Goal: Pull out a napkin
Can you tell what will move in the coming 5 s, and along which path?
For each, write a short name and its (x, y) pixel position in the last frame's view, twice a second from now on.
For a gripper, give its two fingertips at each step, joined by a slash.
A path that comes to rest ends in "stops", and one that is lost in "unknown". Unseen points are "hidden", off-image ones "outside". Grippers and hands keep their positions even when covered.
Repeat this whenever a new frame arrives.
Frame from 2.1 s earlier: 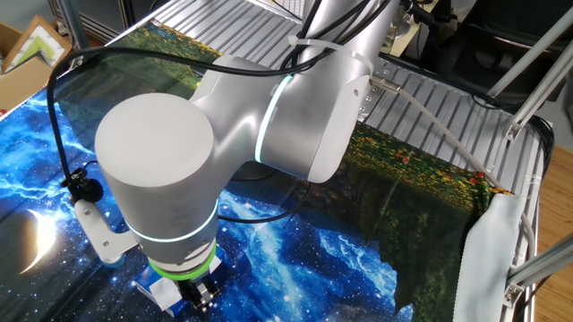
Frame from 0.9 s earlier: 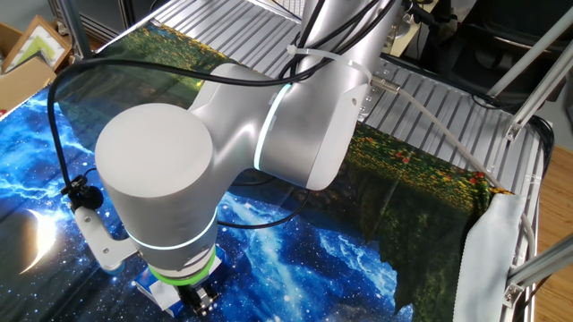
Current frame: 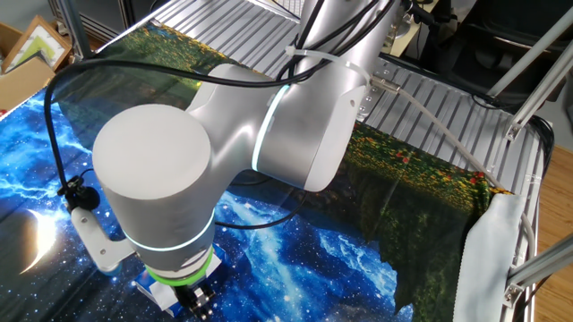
black robot gripper: (202, 314)/(179, 291) (198, 314)/(175, 291) (196, 312)/(173, 289) (193, 312)/(170, 289) (193, 312)/(170, 289) (193, 312)/(170, 289) (193, 313)/(170, 290) (194, 316)/(171, 292) (194, 316)/(171, 292) (193, 312)/(175, 294) (190, 307)/(181, 298)

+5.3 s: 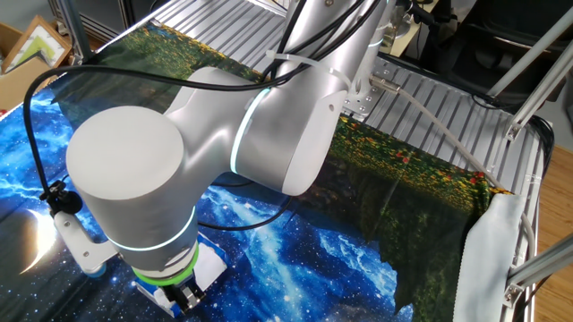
white paper napkin: (189, 284) (188, 284) (187, 284) (187, 284) (187, 284) (188, 279) (189, 272) (188, 270) stops
black robot gripper: (189, 303)/(185, 300) (188, 303)/(185, 300) (188, 302)/(185, 300) (188, 302)/(185, 300) (188, 302)/(185, 300) (190, 296)/(188, 293) (193, 286)/(191, 283) (195, 278)/(192, 275) (197, 273)/(194, 270) stops

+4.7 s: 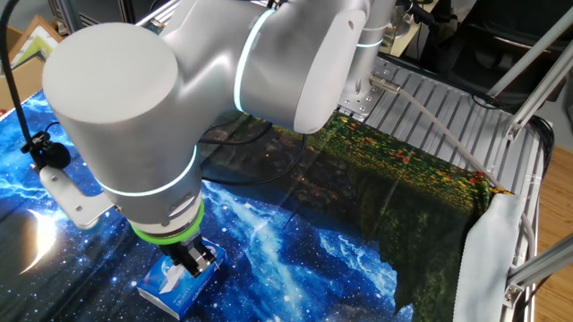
white paper napkin: (184, 269) (184, 269) (183, 269) (183, 270) (183, 270) (183, 269) (182, 268) (178, 264) (176, 260) (176, 256) (176, 255)
black robot gripper: (198, 270)/(195, 267) (198, 270)/(195, 267) (198, 270)/(195, 268) (196, 272)/(194, 269) (196, 270)/(193, 267) (196, 269)/(193, 266) (196, 266)/(193, 263) (195, 255)/(192, 253) (193, 246)/(191, 243) (194, 237)/(191, 234) (194, 235)/(192, 233)

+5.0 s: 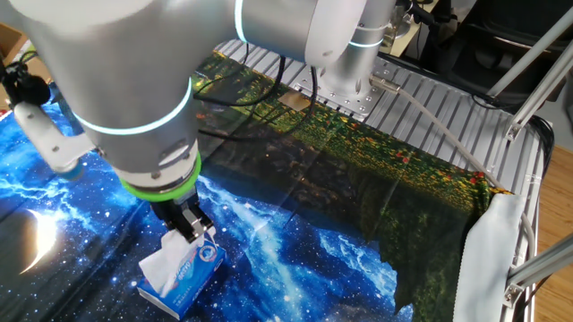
white paper napkin: (176, 255) (176, 255) (189, 238) (192, 231) (192, 229) (190, 235) (196, 242) (201, 240) stops
black robot gripper: (194, 235)/(192, 233) (194, 235)/(192, 233) (198, 214)/(195, 211) (201, 206)/(199, 203) (204, 203)/(201, 200) (202, 211)/(200, 208) (218, 222)/(215, 219) (227, 218)/(224, 216) (226, 221)/(223, 219) (225, 223)/(222, 220) (227, 218)/(225, 216)

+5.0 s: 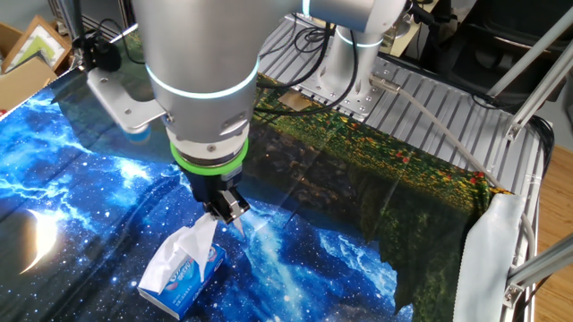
white paper napkin: (201, 240) (200, 241) (200, 241) (202, 240) (204, 239) (206, 240) (216, 246) (225, 251) (228, 250) (231, 258) (231, 259)
black robot gripper: (227, 218)/(225, 216) (227, 222)/(224, 219) (227, 223)/(224, 220) (228, 220)/(225, 217) (230, 216)/(227, 213) (231, 217)/(229, 214) (237, 222)/(234, 220) (242, 228)/(240, 225) (244, 224)/(242, 222) (244, 235)/(241, 233) (246, 237)/(244, 234)

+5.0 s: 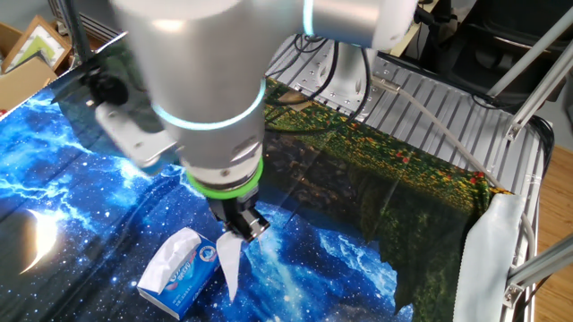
white paper napkin: (231, 259) (224, 271) (225, 276) (226, 271) (229, 265) (223, 271) (223, 271) (224, 271) (227, 270) stops
black robot gripper: (246, 237)/(244, 234) (244, 253)/(241, 250) (241, 257)/(238, 254) (248, 246)/(245, 243) (249, 237)/(246, 235) (244, 246)/(241, 244) (244, 246)/(241, 244) (243, 245)/(240, 243) (242, 240)/(239, 239) stops

